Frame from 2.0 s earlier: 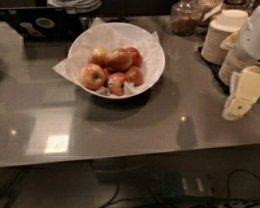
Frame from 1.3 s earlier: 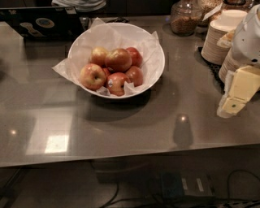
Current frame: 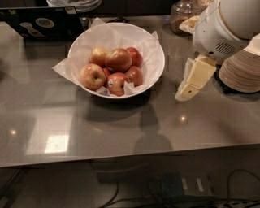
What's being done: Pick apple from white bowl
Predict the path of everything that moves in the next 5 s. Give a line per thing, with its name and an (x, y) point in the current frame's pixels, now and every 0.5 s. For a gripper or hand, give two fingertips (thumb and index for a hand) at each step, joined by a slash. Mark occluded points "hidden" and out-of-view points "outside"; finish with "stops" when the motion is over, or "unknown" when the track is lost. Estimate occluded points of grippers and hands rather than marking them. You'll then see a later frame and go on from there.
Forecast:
robot gripper: (179, 99)/(181, 26) (165, 90)/(171, 22) (151, 79)/(155, 25) (142, 72)/(144, 30) (137, 70)/(139, 31) (132, 70)/(134, 32) (129, 70)/(130, 33) (125, 70)/(125, 35) (120, 70)/(120, 38) (116, 71)/(116, 41) (114, 72)/(115, 44)
human hand on the right: outside outside outside outside outside outside (112, 17)/(117, 18) (101, 16)/(105, 17) (87, 13)/(90, 16) (77, 12)/(80, 15) (76, 12)/(80, 17)

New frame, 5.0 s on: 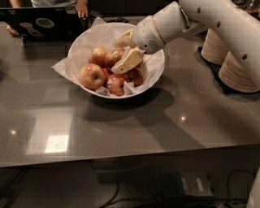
red-yellow apple: (118, 61) (118, 60) (117, 60) (117, 60) (117, 60) (118, 55) (118, 48) (124, 54) (126, 54) (131, 55) (127, 55)
robot gripper: (114, 72)/(115, 44) (112, 71)/(114, 46) (110, 70)/(113, 47) (110, 70)/(113, 47) (110, 70)/(113, 47) (111, 65)/(113, 42) (111, 58)/(113, 34) (122, 58)/(119, 37) (123, 57)/(121, 37) (132, 43)/(130, 36) (135, 40)/(133, 36)
human hand on the left: (22, 32)/(18, 36) (24, 34)/(20, 37) (24, 33)/(19, 37) outside outside outside outside (37, 13)/(36, 18) (37, 13)/(36, 18) (37, 13)/(36, 18) outside
human hand on the right: (76, 12)/(80, 17) (74, 12)/(79, 17) (74, 13)/(79, 17) (73, 13)/(79, 17) (73, 13)/(79, 17) (70, 11)/(74, 12) (67, 10)/(70, 12) (50, 13)/(54, 17) (49, 13)/(54, 17) (67, 13)/(81, 23) (68, 12)/(81, 22)

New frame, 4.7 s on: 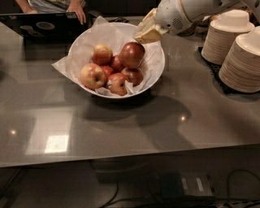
red-yellow apple: (132, 55) (124, 55) (118, 56) (115, 57) stops
robot gripper: (136, 40)/(134, 36) (135, 40)/(133, 35) (135, 40)/(133, 36) (136, 46)/(135, 30) (138, 60)/(140, 12) (133, 55)/(134, 16) (129, 51)/(129, 20) (126, 57)/(126, 18) (119, 58)/(118, 30) (120, 58)/(118, 35) (121, 62)/(120, 39)
human hand on the left: (37, 13)/(36, 18) outside outside (43, 12)/(39, 17) (45, 12)/(40, 16) outside outside outside outside outside outside
human hand on the right: (67, 13)/(82, 24) (68, 12)/(80, 22) (66, 12)/(75, 19) (65, 12)/(71, 17) (71, 12)/(76, 14) (75, 13)/(80, 16) (79, 15)/(84, 19) (78, 15)/(83, 19) (78, 16)/(81, 18) outside outside

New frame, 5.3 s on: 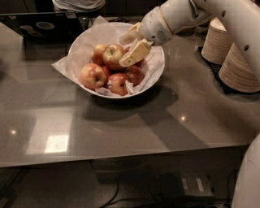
red-yellow apple: (115, 57) (115, 57) (115, 56) (115, 56) (116, 56) (116, 56) (117, 56) (117, 56) (117, 55) (123, 42) (130, 31)
robot gripper: (121, 64)/(121, 41) (119, 66)/(118, 43) (115, 67)/(114, 42) (113, 67)/(112, 43) (111, 68)/(109, 44) (109, 68)/(108, 45) (108, 67)/(109, 45) (109, 67)/(109, 44) (109, 66)/(109, 44) (115, 55)/(114, 31) (123, 45)/(119, 22)

